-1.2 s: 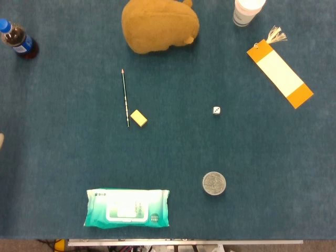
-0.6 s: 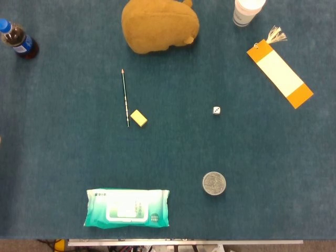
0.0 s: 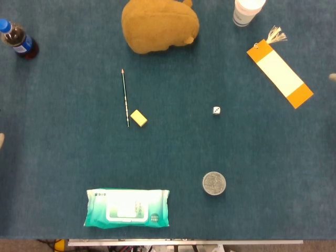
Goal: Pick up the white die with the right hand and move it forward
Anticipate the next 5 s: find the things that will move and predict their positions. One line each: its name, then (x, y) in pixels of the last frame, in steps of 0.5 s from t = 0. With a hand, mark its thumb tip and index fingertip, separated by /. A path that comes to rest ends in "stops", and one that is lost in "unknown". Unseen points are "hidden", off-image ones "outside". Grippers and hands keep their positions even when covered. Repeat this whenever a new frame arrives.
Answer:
white die: (216, 110) (216, 110) (216, 110) (216, 110) (216, 110) (216, 110) (216, 110) (216, 110) (216, 110) (217, 110) (223, 108)
right robot hand: (335, 101)/(331, 77) (308, 99)/(296, 77) (288, 102)/(268, 80) (263, 106)/(244, 87) (241, 110)/(222, 95) (229, 115)/(209, 102) (225, 117)/(207, 108) (225, 117)/(208, 108) (223, 119)/(206, 111) (226, 118)/(211, 111) (234, 116)/(219, 109)

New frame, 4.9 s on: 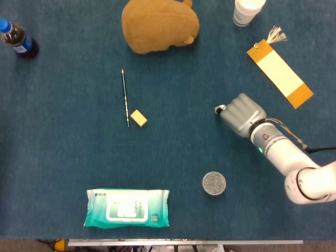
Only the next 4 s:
white die: (222, 108) (229, 107) (230, 107) (230, 107) (230, 107) (229, 105) (227, 101) stops
right robot hand: (232, 117)/(217, 110) (242, 115)/(226, 108) (242, 119)/(226, 111) (244, 119)/(229, 111) (245, 116)/(229, 109) (244, 114)/(228, 106) (245, 108)/(229, 98) (246, 102)/(229, 91) (289, 100)/(264, 62)

